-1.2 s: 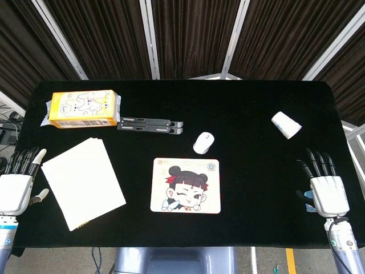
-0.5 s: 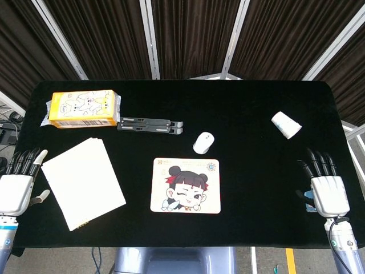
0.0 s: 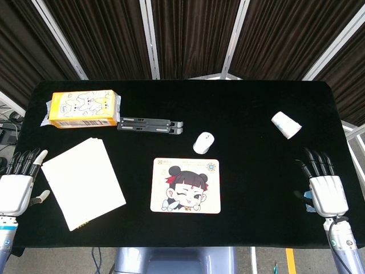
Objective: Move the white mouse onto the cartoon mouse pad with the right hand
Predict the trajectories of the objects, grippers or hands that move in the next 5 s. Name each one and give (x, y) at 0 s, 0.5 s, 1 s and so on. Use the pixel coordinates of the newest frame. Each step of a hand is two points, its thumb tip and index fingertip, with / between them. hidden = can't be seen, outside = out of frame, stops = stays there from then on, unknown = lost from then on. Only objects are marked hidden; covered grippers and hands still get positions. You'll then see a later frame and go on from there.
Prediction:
white computer mouse: (204, 143) (204, 143) (204, 143) (204, 143) (204, 143) (204, 143) (204, 143) (204, 143) (204, 143) (204, 146) (201, 152)
right robot hand: (295, 192)/(295, 160) (286, 179)/(283, 148) (255, 156)/(245, 130) (231, 150)/(219, 125) (220, 153)/(208, 131) (218, 156)/(205, 133) (215, 156)/(201, 133) (213, 155)/(199, 132) (209, 157)/(196, 136) (208, 158)/(195, 139) (205, 163)/(191, 145)

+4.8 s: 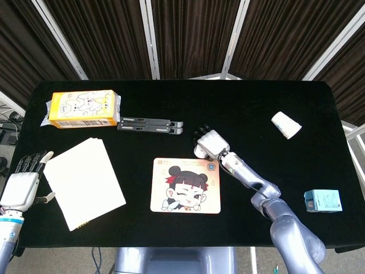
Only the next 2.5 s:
white computer mouse: (204, 147) (197, 157) (193, 176) (192, 192) (190, 203) (190, 204)
right robot hand: (208, 159)/(194, 140) (201, 169)/(187, 151) (198, 187)/(184, 171) (199, 204)/(184, 189) (199, 210)/(178, 191) (201, 208)/(180, 188)

